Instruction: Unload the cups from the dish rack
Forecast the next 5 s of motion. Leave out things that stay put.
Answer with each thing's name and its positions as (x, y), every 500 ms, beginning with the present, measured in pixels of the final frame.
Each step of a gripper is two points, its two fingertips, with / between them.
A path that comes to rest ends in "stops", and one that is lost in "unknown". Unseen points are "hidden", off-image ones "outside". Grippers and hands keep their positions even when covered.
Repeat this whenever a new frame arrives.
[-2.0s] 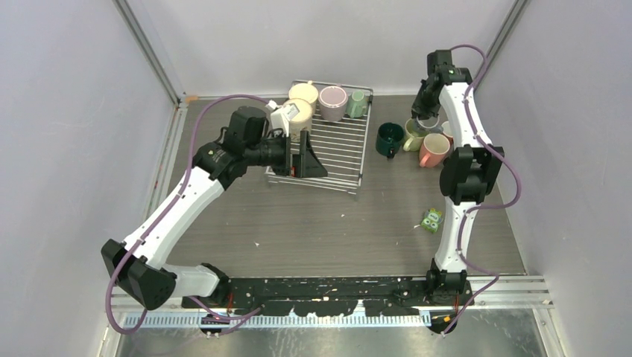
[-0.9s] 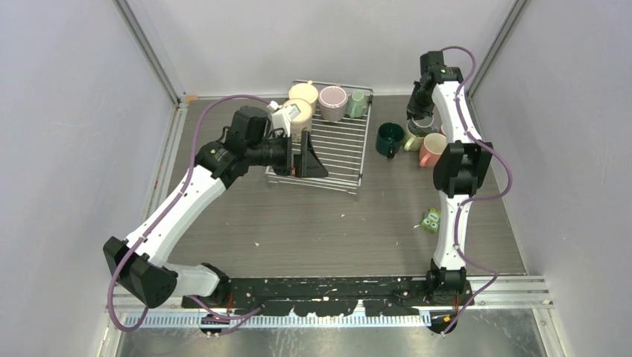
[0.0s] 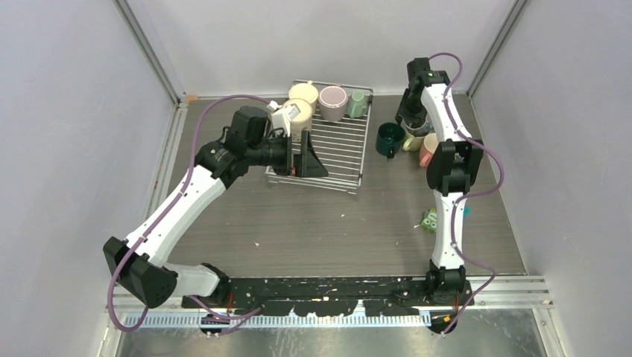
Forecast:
robot's left gripper: (306, 170)/(327, 172) (306, 168)/(327, 168) (303, 143)/(328, 144) (315, 119)/(343, 121) (315, 107)/(344, 111) (269, 95)/(296, 84) (259, 103)/(275, 83) (266, 122)/(274, 103) (275, 113)/(278, 98) (278, 114)/(280, 106) (282, 108)/(283, 104)
robot's right gripper: (399, 125)/(410, 129) (395, 121)/(418, 127) (400, 109)/(429, 120) (398, 122)/(428, 136) (404, 125)/(433, 140) (393, 135)/(423, 149) (386, 141)/(417, 153) (383, 143)/(413, 154) (382, 145)/(412, 155) stops

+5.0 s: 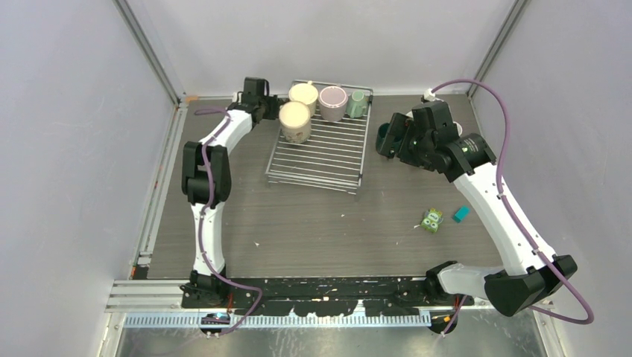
floral mug with green interior: (294, 121) (294, 123) (301, 131) (304, 135) (305, 132) (315, 122) (322, 111) (327, 109) (334, 109) (337, 108) (341, 113)
robot's left gripper: (282, 108)/(283, 104) (283, 109)/(284, 105) (290, 112)/(290, 108) (300, 118)/(301, 114) (308, 109)/(310, 105) (321, 95)/(322, 92) (332, 78)/(332, 75) (339, 77)/(338, 74) (345, 77)/(344, 74) (346, 74)/(345, 72) (351, 83)/(349, 81)
robot's right gripper: (380, 149)/(411, 159) (379, 149)/(409, 160) (379, 151)/(410, 161) (378, 146)/(407, 156) (366, 134)/(394, 144) (373, 115)/(394, 126) (374, 97)/(385, 105) (364, 88)/(364, 96) (363, 89)/(351, 95) (363, 100)/(347, 100) (356, 105)/(345, 103)

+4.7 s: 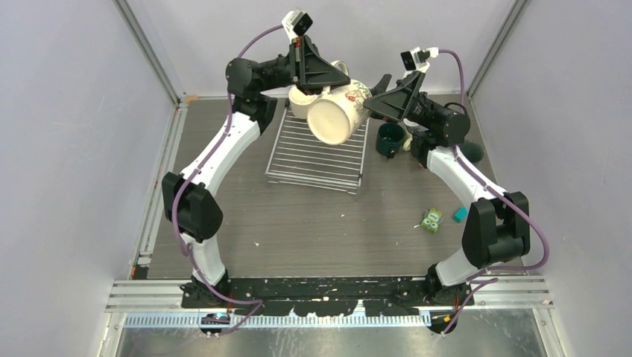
floral mug with green interior: (339, 110) (342, 114) (344, 116) (347, 118) (351, 122) (354, 128) (355, 134) (356, 136) (357, 143) (358, 149) (362, 153)
robot's left gripper: (349, 78)/(347, 76) (350, 84)/(348, 82) (349, 85)/(347, 83) (349, 87)/(346, 86) (349, 92)/(346, 92) (356, 102)/(353, 102) (360, 106)/(357, 106) (364, 99)/(357, 98) (368, 95)/(357, 90) (362, 101)/(355, 87) (340, 99)/(343, 82)
robot's right gripper: (362, 103)/(346, 101) (354, 106)/(346, 105) (354, 108)/(349, 108) (357, 117)/(352, 117) (357, 126)/(353, 125) (359, 142)/(358, 139) (360, 150)/(359, 148) (357, 146)/(357, 144) stops

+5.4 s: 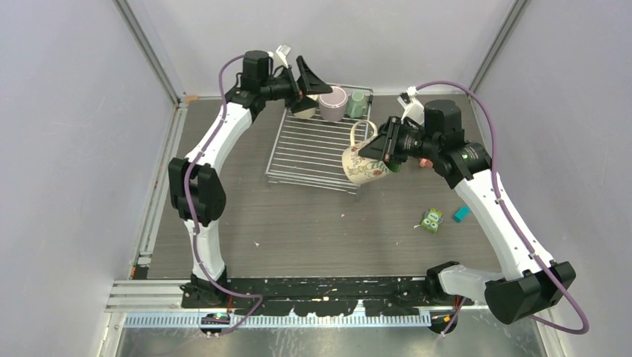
floral mug with green interior: (368, 160) (388, 168) (405, 177) (403, 174) (400, 171) stops
robot's left gripper: (319, 104)/(332, 90) (310, 106)/(326, 94) (314, 121)/(331, 113) (314, 129)/(332, 122) (314, 129)/(332, 122) (314, 129)/(332, 122) (314, 129)/(332, 122) (314, 129)/(332, 123) (315, 133)/(335, 128) (302, 120)/(327, 116) (286, 93)/(313, 87)
robot's right gripper: (360, 152)/(362, 153) (378, 157)/(381, 158) (391, 166)/(394, 167) (390, 162)/(394, 163) (387, 159)/(390, 160) (387, 159)/(390, 160) (385, 161)/(388, 162) (384, 160)/(389, 162) (379, 149)/(397, 157) (380, 137)/(407, 150) (383, 138)/(412, 152)

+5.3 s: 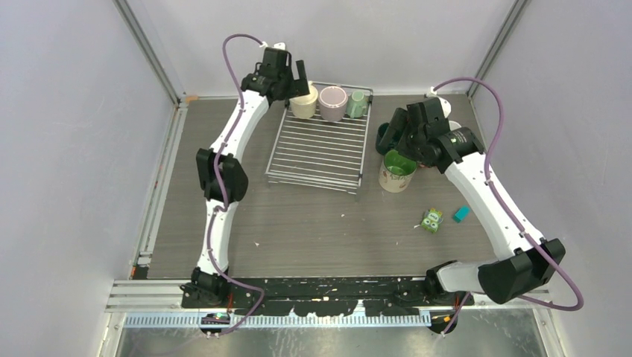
plain cream mug: (303, 101) (303, 101) (304, 102) (304, 104) (302, 110) (301, 118) (300, 120) (301, 120) (302, 122) (303, 124) (302, 130)
robot's left gripper: (280, 96)/(306, 90) (286, 84)/(310, 79) (291, 88)/(314, 83) (293, 88)/(312, 84) (292, 94)/(310, 90) (289, 104)/(307, 99) (288, 108)/(306, 101) (288, 106)/(306, 99) (288, 111)/(305, 102) (287, 119)/(301, 105) (284, 128)/(297, 113)
robot's right gripper: (384, 143)/(413, 156) (378, 150)/(407, 161) (374, 155)/(404, 165) (370, 156)/(399, 166) (369, 160)/(398, 170) (369, 161)/(398, 171) (369, 162)/(398, 172) (368, 166)/(396, 176) (367, 168)/(395, 178) (364, 170)/(392, 179) (362, 171)/(390, 181)

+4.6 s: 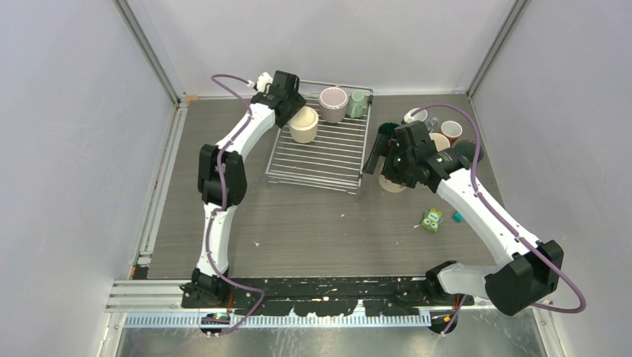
plain cream mug: (303, 124) (302, 132) (302, 136) (302, 137) (302, 137) (303, 138) (304, 138) (307, 138) (310, 139) (312, 139) (316, 135)
robot's left gripper: (287, 120)/(301, 106) (283, 129)/(296, 113) (281, 135)/(294, 119) (280, 126)/(292, 113) (285, 130)/(293, 120) (287, 130)/(293, 122) (290, 127)/(294, 122) (297, 126)/(301, 122) (304, 124)/(307, 120) (307, 124)/(311, 120) (311, 118)/(314, 115)
robot's right gripper: (364, 170)/(391, 179) (362, 172)/(389, 182) (360, 173)/(387, 183) (358, 174)/(385, 183) (358, 174)/(385, 184) (357, 174)/(385, 183) (358, 174)/(385, 183) (358, 173)/(385, 182) (348, 160)/(374, 169) (342, 151)/(367, 158) (343, 148)/(368, 153)

